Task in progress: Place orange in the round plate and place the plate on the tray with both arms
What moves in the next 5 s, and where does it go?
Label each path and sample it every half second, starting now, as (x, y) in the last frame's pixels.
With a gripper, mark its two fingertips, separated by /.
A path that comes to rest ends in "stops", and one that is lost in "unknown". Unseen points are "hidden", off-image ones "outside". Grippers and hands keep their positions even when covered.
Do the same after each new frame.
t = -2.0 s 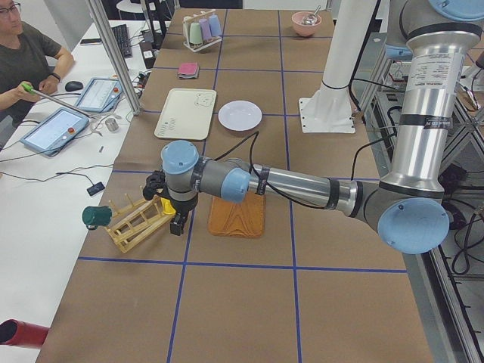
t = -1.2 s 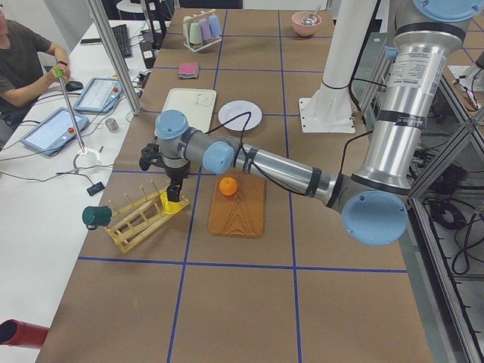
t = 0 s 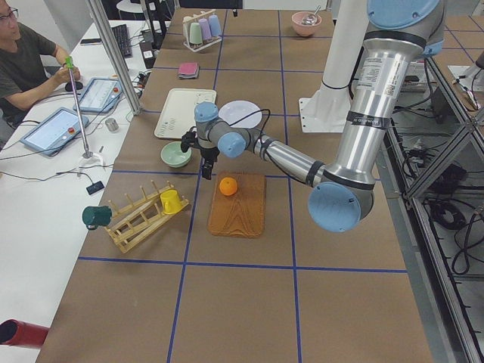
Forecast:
orange: (228, 186) (228, 186) (228, 186) (227, 178) (225, 166) (223, 154) (225, 133) (234, 122) (240, 114) (236, 115) (232, 116)
robot's left gripper: (209, 179)/(215, 163) (217, 193)/(222, 177) (222, 193)/(227, 177) (225, 192)/(230, 177) (226, 189)/(230, 176) (220, 164)/(225, 152) (222, 139)/(226, 127) (232, 123)/(235, 112) (240, 120)/(243, 110) (242, 120)/(246, 108) (241, 118)/(246, 105)
robot's right gripper: (236, 15)/(236, 13) (239, 20)/(239, 20) (240, 21)/(240, 21) (240, 22)/(240, 22) (241, 30)/(240, 30) (240, 34)/(240, 35) (232, 41)/(232, 44) (226, 44)/(226, 47) (223, 47)/(223, 50) (224, 49)/(223, 52) (221, 51)/(220, 54)

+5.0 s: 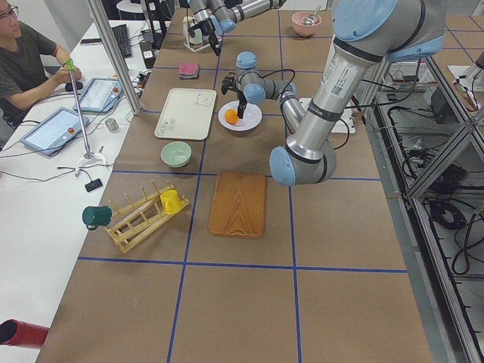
robot's left gripper: (241, 118)/(245, 105) (240, 120)/(245, 106) (238, 125)/(243, 110) (238, 131)/(243, 116) (238, 134)/(243, 119) (238, 137)/(243, 121) stops
robot's right gripper: (221, 52)/(219, 55) (223, 64)/(220, 64) (229, 75)/(225, 75) (226, 78)/(224, 77) (226, 79)/(226, 77) (232, 81)/(233, 79) (233, 85)/(236, 84) (241, 97)/(244, 98) (246, 103)/(250, 104) (250, 110)/(252, 111) (251, 112)/(252, 112)

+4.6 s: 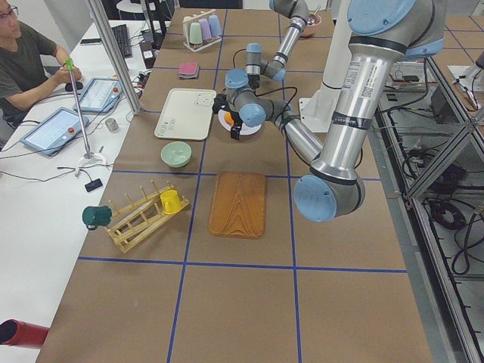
orange: (231, 118) hidden hidden (207, 111) (200, 111) (192, 110) (183, 109) stops
white round plate: (240, 119) (237, 120) (229, 117) (217, 111) (208, 108) (199, 106) (190, 104) stops
robot's right gripper: (251, 111)/(252, 112) (250, 111)/(251, 112) (240, 106)/(241, 106) (225, 95)/(226, 96) (219, 93)/(220, 93) (208, 93)/(209, 93) (202, 94)/(203, 95) (200, 93)/(206, 95) (210, 78)/(219, 82) (212, 57)/(221, 60) (223, 46)/(230, 47)

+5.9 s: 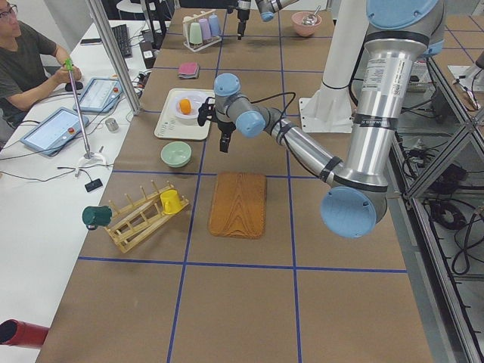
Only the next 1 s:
robot's left gripper: (225, 152)/(230, 134) (208, 182)/(214, 163) (197, 203)/(204, 183)
robot's right gripper: (240, 38)/(242, 35) (247, 36)/(249, 32) (249, 30)/(250, 25)

